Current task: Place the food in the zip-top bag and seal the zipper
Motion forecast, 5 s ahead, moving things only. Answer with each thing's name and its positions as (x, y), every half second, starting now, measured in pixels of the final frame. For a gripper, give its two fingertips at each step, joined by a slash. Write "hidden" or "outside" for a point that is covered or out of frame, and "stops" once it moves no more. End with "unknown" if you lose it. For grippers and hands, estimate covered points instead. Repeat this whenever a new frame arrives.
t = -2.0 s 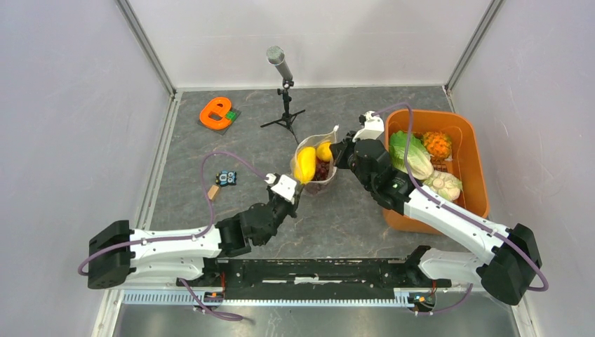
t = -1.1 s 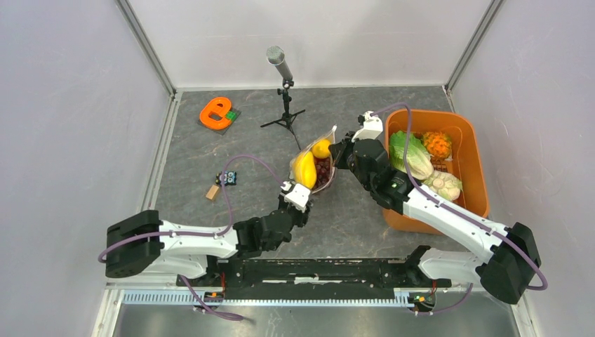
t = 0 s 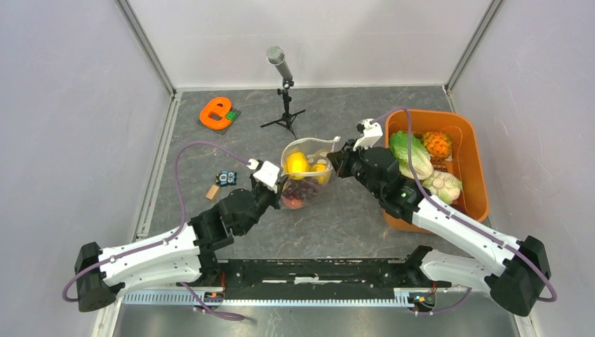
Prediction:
clear zip-top bag of toy fruit: (305, 173) (299, 176) (294, 174) (292, 174) (292, 174) (291, 174) (291, 174) (293, 176) (298, 178) (297, 182) (295, 185)
robot's left gripper: (287, 174)/(287, 174) (275, 177)/(275, 177) (268, 174)/(268, 174) (265, 172)/(265, 172) (265, 172)/(265, 172) (265, 173)/(265, 173) (264, 172)/(264, 172) (261, 167)/(261, 167) (252, 159)/(273, 165) (301, 161)/(317, 181) (321, 162)/(327, 179)
robot's right gripper: (329, 153)/(329, 153) (319, 162)/(330, 156) (337, 143)/(352, 129) (330, 175)/(337, 154) (317, 174)/(318, 162) (318, 168)/(318, 166) (321, 167)/(322, 166) (322, 165)/(322, 165) (323, 167)/(323, 167) stops

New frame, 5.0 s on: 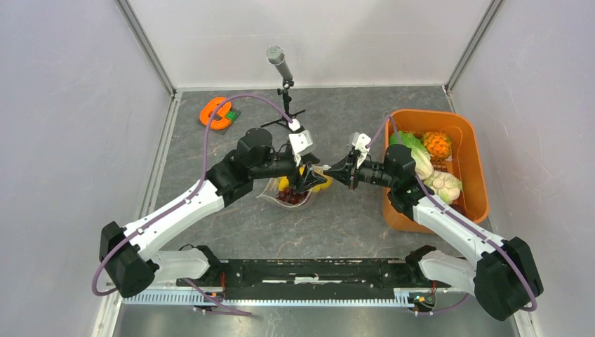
robot's left gripper: (320, 162)/(327, 179) (329, 173)/(330, 181) (328, 164)/(331, 181) (326, 157)/(331, 177) (328, 168)/(329, 178) (328, 175)/(328, 176) (326, 176)/(326, 177) (322, 174)/(322, 175) stops

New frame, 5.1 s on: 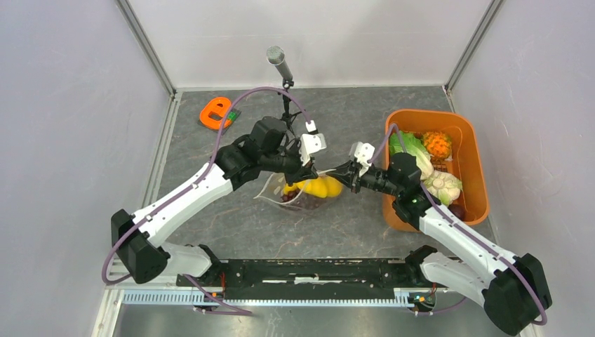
clear zip-top bag of toy fruit: (300, 189) (301, 188) (299, 189) (300, 189) (304, 188) (309, 186) (313, 183) (318, 181) (322, 178) (322, 176) (322, 173)
robot's left gripper: (317, 173)/(317, 174) (309, 171)/(309, 172) (312, 175)/(312, 177) (311, 174)/(312, 175) (304, 171)/(305, 172) (302, 168)/(302, 169) (298, 169)/(299, 170) (299, 172)/(299, 173) (294, 179)/(295, 180) (284, 182)/(285, 183) (264, 160)/(286, 177)
robot's right gripper: (327, 170)/(327, 170) (325, 174)/(328, 166) (316, 174)/(318, 162) (317, 173)/(317, 173) (325, 168)/(325, 168) (329, 163)/(329, 163) (333, 160)/(333, 160) (341, 154)/(341, 154) (346, 150)/(346, 150) (344, 150)/(344, 150) (342, 147)/(342, 147)

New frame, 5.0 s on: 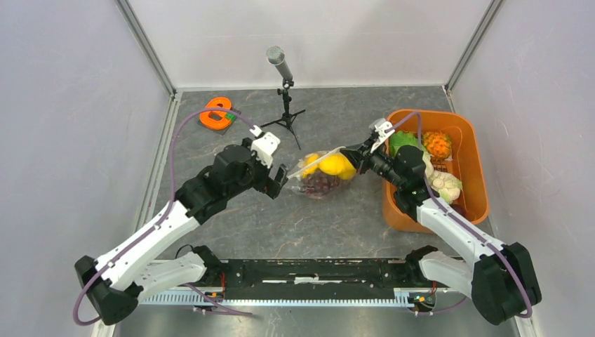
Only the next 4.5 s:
clear zip-top bag of toy fruit: (322, 173) (323, 152) (300, 210) stops
orange bin of toy vegetables: (435, 170) (435, 170) (435, 170) (435, 170) (435, 170) (435, 170) (438, 170) (452, 169) stops
robot's left gripper: (264, 161)/(286, 177) (239, 155)/(266, 163) (233, 152)/(261, 157) (239, 154)/(267, 160) (240, 155)/(268, 161) (242, 157)/(269, 163) (246, 159)/(272, 164) (243, 159)/(269, 163) (221, 153)/(246, 147) (210, 153)/(235, 143)
robot's right gripper: (342, 148)/(342, 148) (331, 122)/(331, 122) (313, 203)/(317, 189) (306, 192)/(309, 186) (298, 213)/(302, 206) (311, 184)/(328, 170) (342, 173)/(365, 167) (353, 169)/(378, 163) (346, 151)/(371, 141) (375, 140)/(403, 138)

